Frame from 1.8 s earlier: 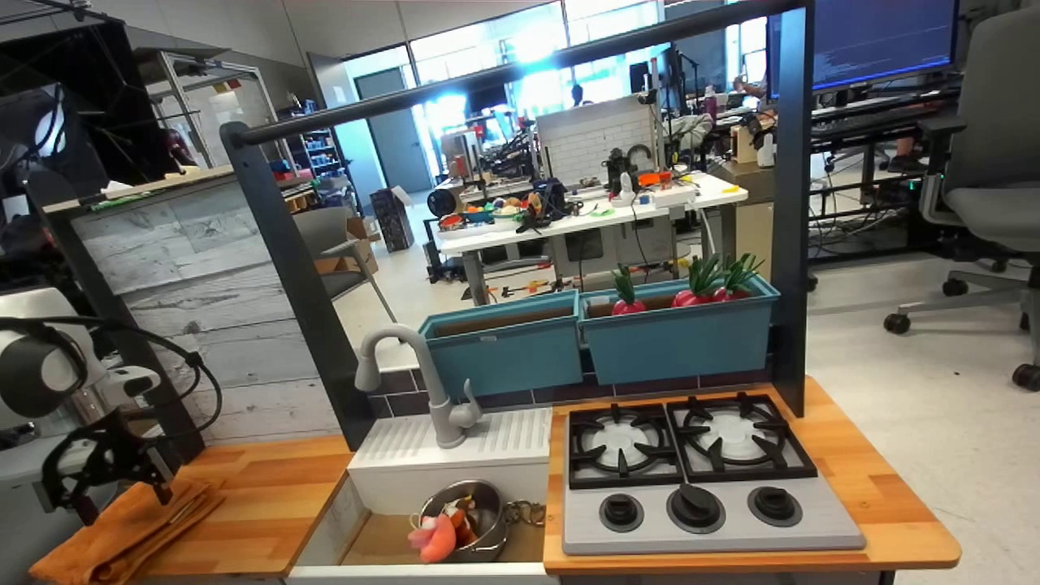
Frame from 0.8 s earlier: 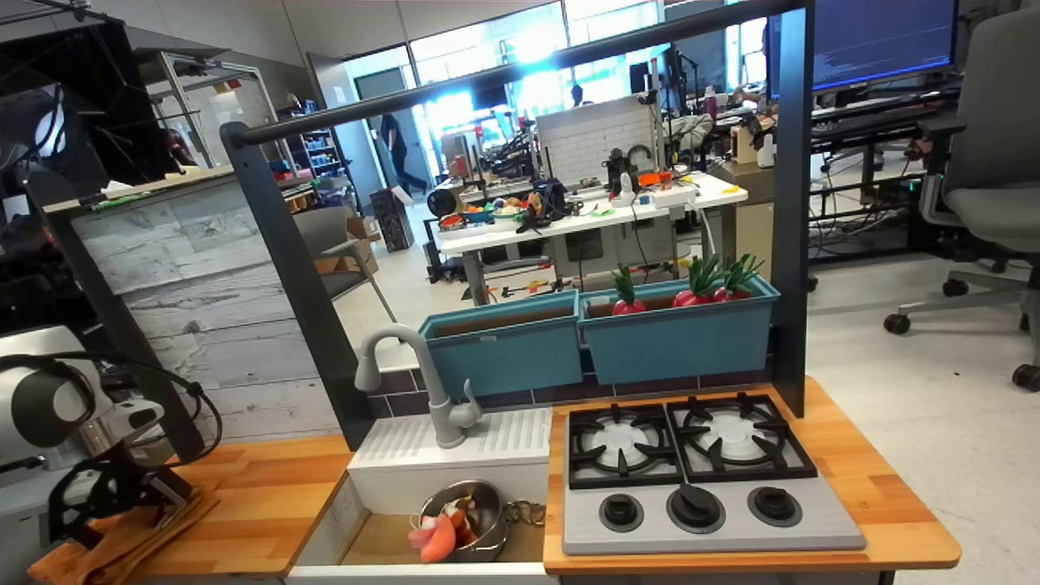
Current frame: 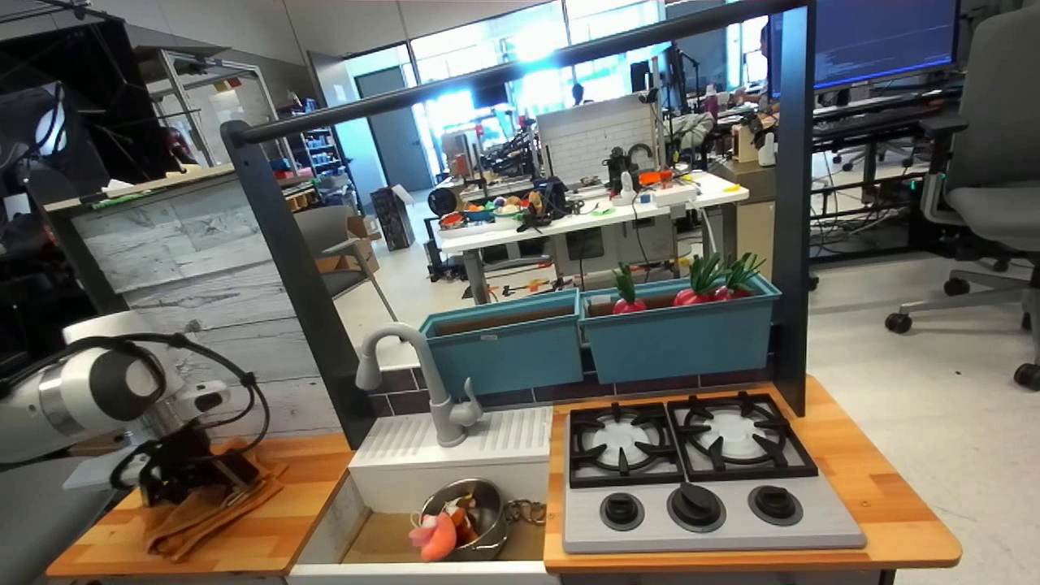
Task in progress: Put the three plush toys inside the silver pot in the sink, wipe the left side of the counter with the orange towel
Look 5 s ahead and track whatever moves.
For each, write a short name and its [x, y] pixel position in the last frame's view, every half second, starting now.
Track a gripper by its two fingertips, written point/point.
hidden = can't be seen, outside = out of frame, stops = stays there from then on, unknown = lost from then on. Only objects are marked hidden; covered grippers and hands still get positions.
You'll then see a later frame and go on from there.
orange towel: [211, 502] [234, 492] [210, 500] [198, 505] [224, 500] [206, 504] [127, 529] [156, 524] [226, 512] [186, 517] [165, 520]
gripper: [243, 511]/[195, 520] [275, 502]/[232, 501] [237, 508]/[190, 504] [218, 508]/[169, 504] [249, 505]/[204, 503] [264, 506]/[221, 505] [141, 551]/[82, 563] [197, 535]/[148, 542] [282, 524]/[246, 518] [245, 526]/[206, 523] [177, 538]/[133, 539]

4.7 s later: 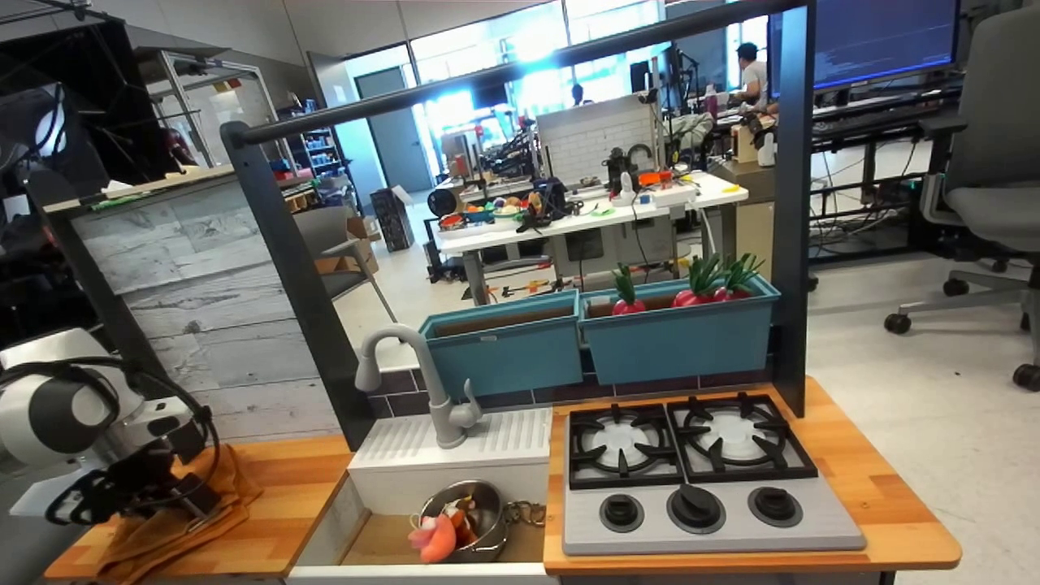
orange towel: [172, 518] [162, 521] [182, 520] [195, 520] [108, 535] [208, 503] [258, 493] [138, 528] [131, 531] [178, 514] [223, 497]
gripper: [210, 529]/[168, 529] [194, 537]/[152, 537] [282, 525]/[250, 516] [230, 541]/[191, 536] [126, 564]/[76, 569] [244, 514]/[207, 512] [286, 504]/[253, 498] [163, 532]/[115, 542] [150, 531]/[99, 544] [186, 516]/[142, 520] [271, 492]/[239, 486]

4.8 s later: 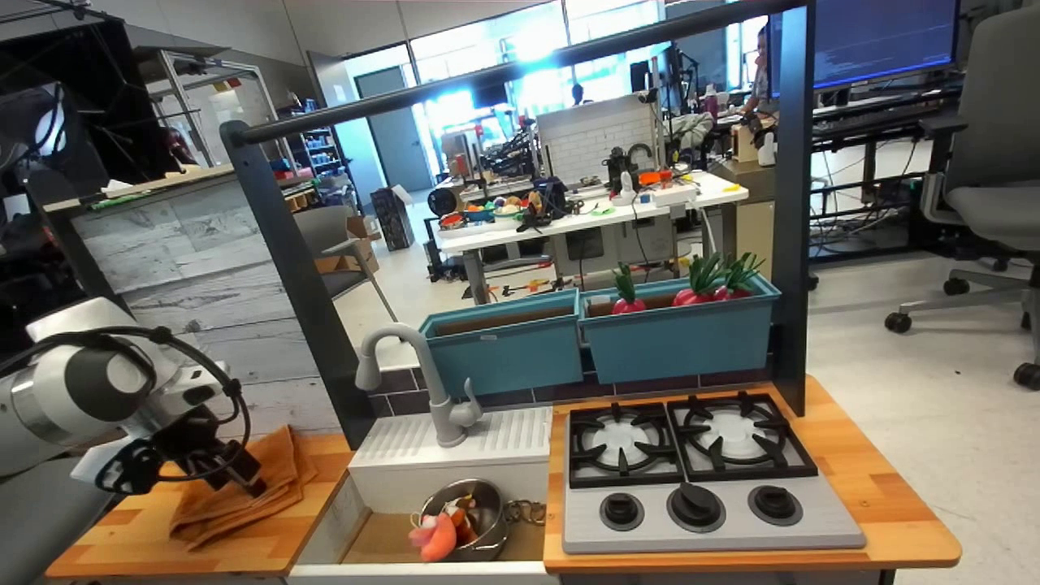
orange towel: [244, 489] [192, 509] [141, 527] [125, 532] [123, 533] [121, 534] [186, 521] [233, 515] [149, 529] [188, 522] [179, 523]
gripper: [260, 492]/[225, 487] [222, 509]/[183, 508] [131, 539]/[79, 549] [240, 533]/[203, 537] [228, 541]/[190, 545] [138, 531]/[89, 541] [230, 515]/[193, 514] [278, 514]/[248, 507] [186, 524]/[149, 528] [216, 515]/[183, 520] [307, 510]/[280, 509]

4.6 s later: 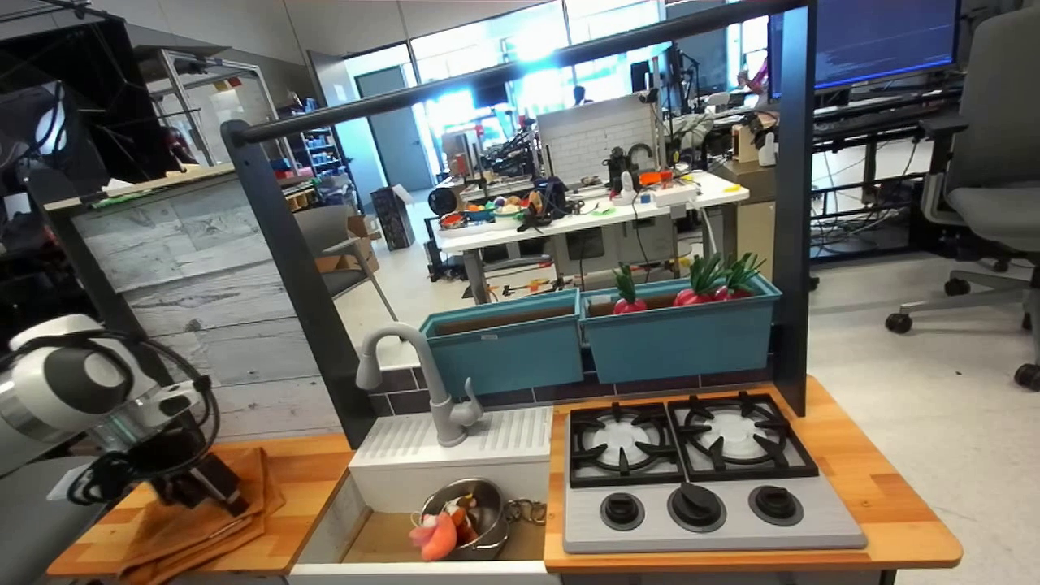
orange towel: [200, 520] [174, 524] [148, 529] [145, 527] [191, 515] [212, 511] [205, 516] [201, 518] [201, 517] stops
gripper: [241, 513]/[210, 518] [301, 511]/[274, 511] [190, 525]/[153, 535] [207, 507]/[172, 517] [305, 488]/[276, 492] [189, 519]/[148, 535] [196, 519]/[156, 536] [285, 500]/[254, 507] [262, 500]/[229, 508] [244, 504]/[209, 513] [234, 497]/[198, 506]

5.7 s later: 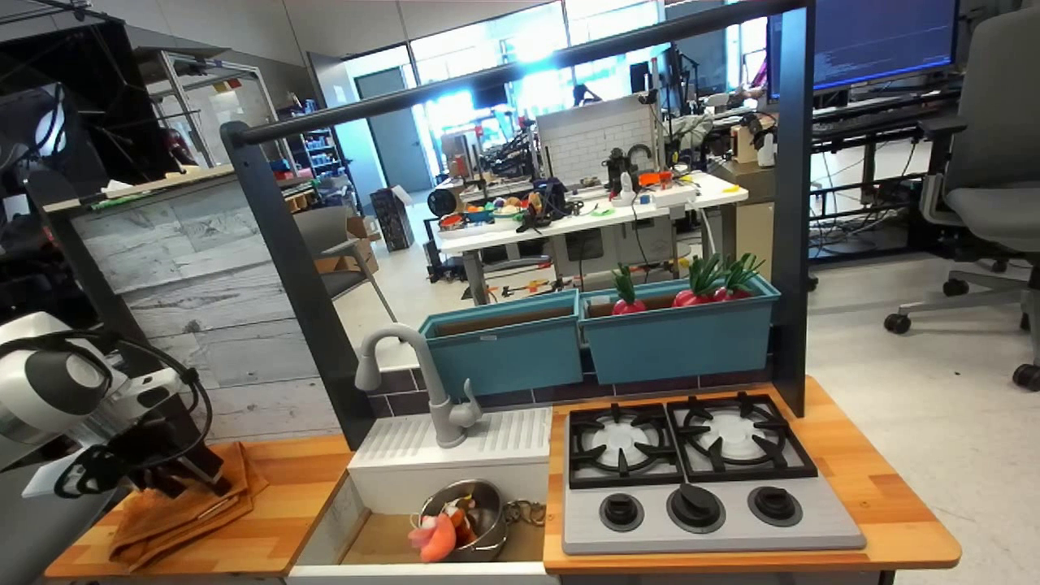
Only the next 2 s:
gripper: [226, 490]/[188, 497] [208, 463]/[166, 467] [188, 453]/[143, 457] [188, 454]/[143, 458] [173, 435]/[126, 441]

